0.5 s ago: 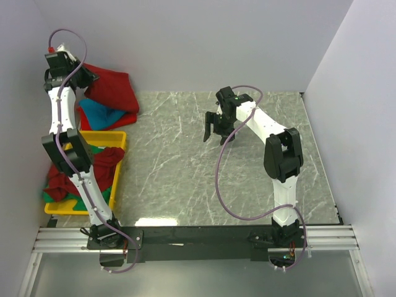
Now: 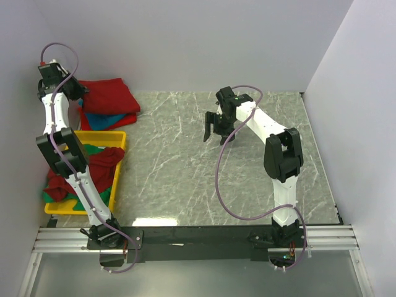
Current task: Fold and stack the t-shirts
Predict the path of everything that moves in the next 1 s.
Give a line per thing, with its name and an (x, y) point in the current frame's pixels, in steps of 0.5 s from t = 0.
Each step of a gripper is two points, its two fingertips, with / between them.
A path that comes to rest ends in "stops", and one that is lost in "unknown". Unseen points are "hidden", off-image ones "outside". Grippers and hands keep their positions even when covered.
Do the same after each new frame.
robot's left gripper: (88, 91)/(88, 91) (86, 122)/(99, 110) (111, 127)/(129, 118)
robot's right gripper: (204, 141)/(220, 144) (206, 146)/(222, 149) (218, 155)/(235, 157)

